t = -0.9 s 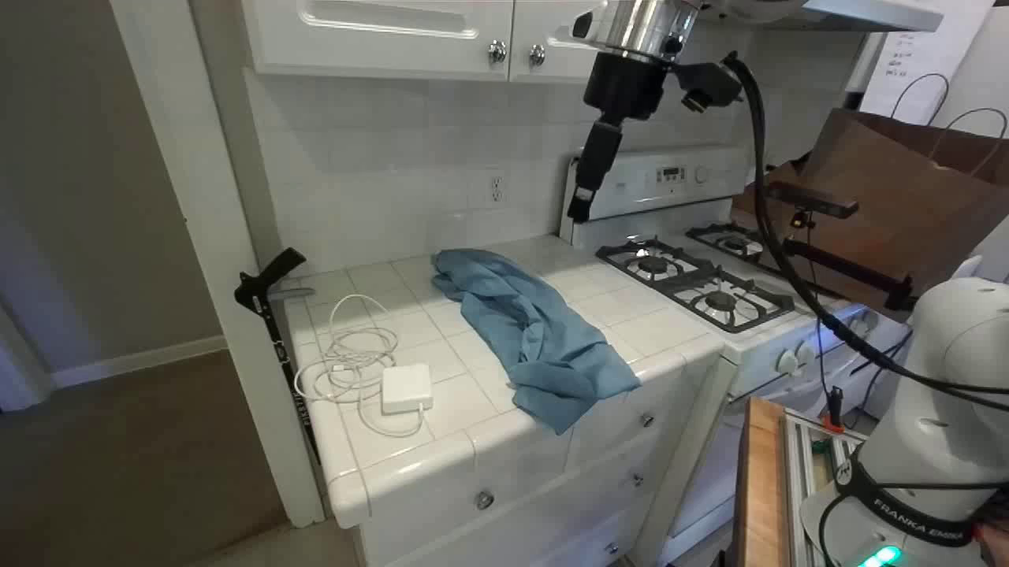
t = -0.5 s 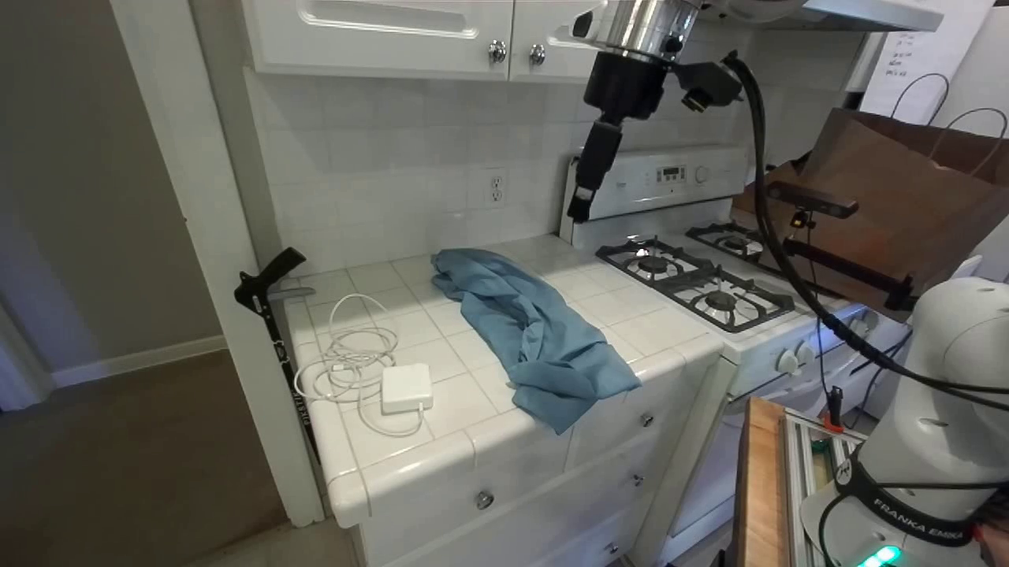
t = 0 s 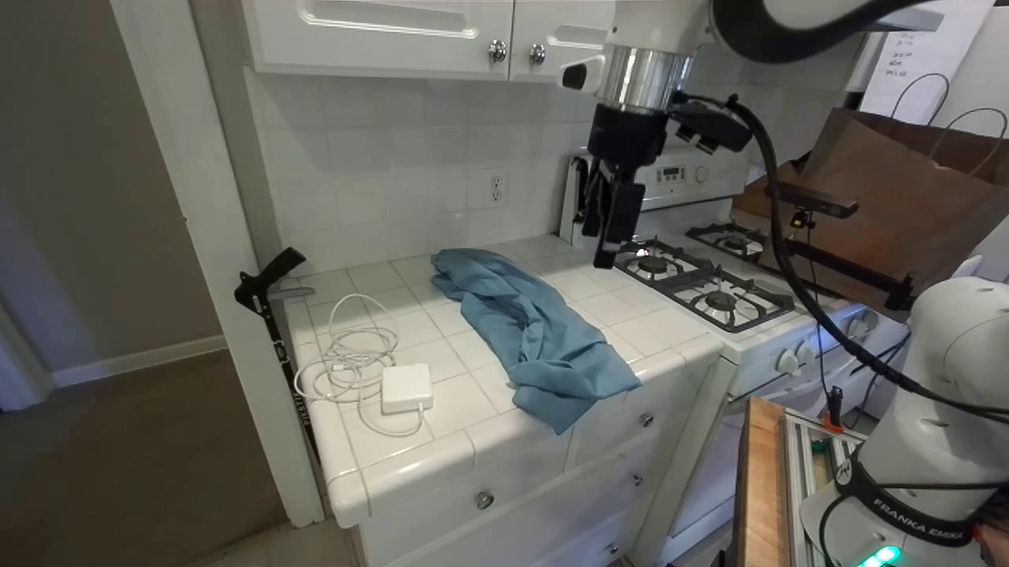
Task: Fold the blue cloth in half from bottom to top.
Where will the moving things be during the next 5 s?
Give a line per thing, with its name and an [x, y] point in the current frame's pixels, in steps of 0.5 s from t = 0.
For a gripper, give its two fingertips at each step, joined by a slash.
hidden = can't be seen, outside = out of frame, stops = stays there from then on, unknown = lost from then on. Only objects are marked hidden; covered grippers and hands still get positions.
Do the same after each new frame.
gripper: [590, 233]/[600, 262] [602, 273]/[626, 317] [595, 294]/[617, 341] [597, 294]/[616, 341] [591, 316]/[605, 365] [577, 344]/[593, 393] [571, 369]/[594, 417] [577, 386]/[592, 416] [581, 396]/[583, 400] [575, 385]/[576, 387] [561, 376]/[562, 378]

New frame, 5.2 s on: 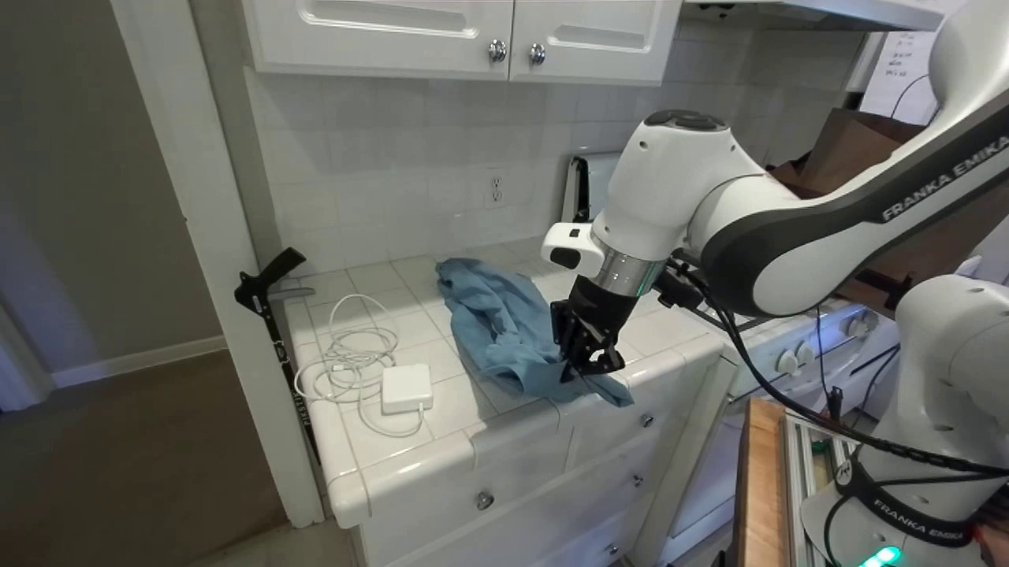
blue cloth: [522, 334] [534, 344] [539, 351] [545, 358] [550, 365] [553, 330] [531, 338] [519, 346] [517, 353] stops
gripper: [563, 374]/[564, 377] [580, 346]/[582, 349] [587, 345]/[590, 347] [597, 373]/[600, 375] [589, 315]/[592, 317] [594, 246]/[595, 248] [541, 256]/[541, 257] [514, 270]/[514, 272] [495, 301]/[495, 303] [487, 293]/[488, 307] [498, 267]/[498, 303]

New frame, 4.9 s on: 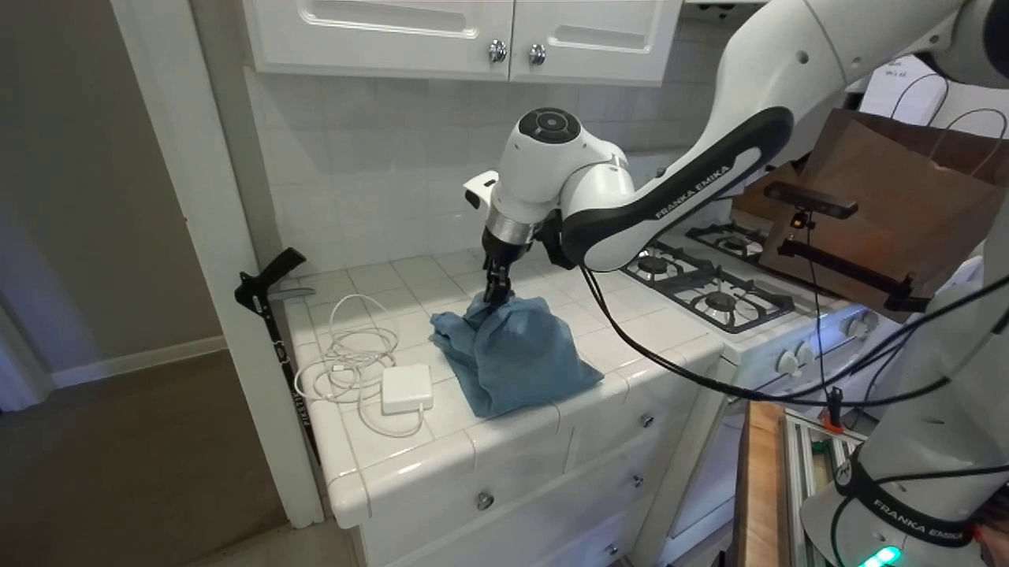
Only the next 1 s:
gripper: [488, 269]/[488, 299] [554, 254]/[556, 295] [599, 238]/[601, 280]

